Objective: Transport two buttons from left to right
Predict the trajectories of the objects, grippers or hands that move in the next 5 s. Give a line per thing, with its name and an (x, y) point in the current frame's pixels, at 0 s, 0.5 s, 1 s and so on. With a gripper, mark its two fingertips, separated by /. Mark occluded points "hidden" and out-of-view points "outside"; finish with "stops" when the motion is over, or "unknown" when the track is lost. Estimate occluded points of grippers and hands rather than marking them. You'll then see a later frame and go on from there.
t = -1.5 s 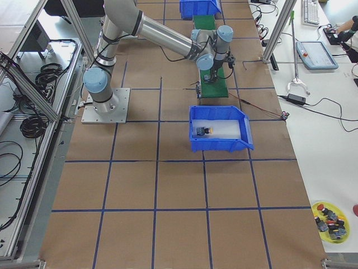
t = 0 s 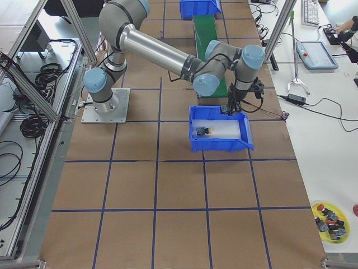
black push button with red cap: (228, 109) (226, 121) (224, 129) stops
robot's right gripper: (229, 112)/(230, 119) (227, 123)/(229, 129) (224, 128)/(225, 134) (223, 129)/(224, 136) (224, 125)/(226, 137) (228, 118)/(231, 131) (232, 89)/(236, 103) (216, 46)/(218, 60) (205, 31)/(207, 43) (200, 31)/(202, 42) (190, 35)/(191, 46)

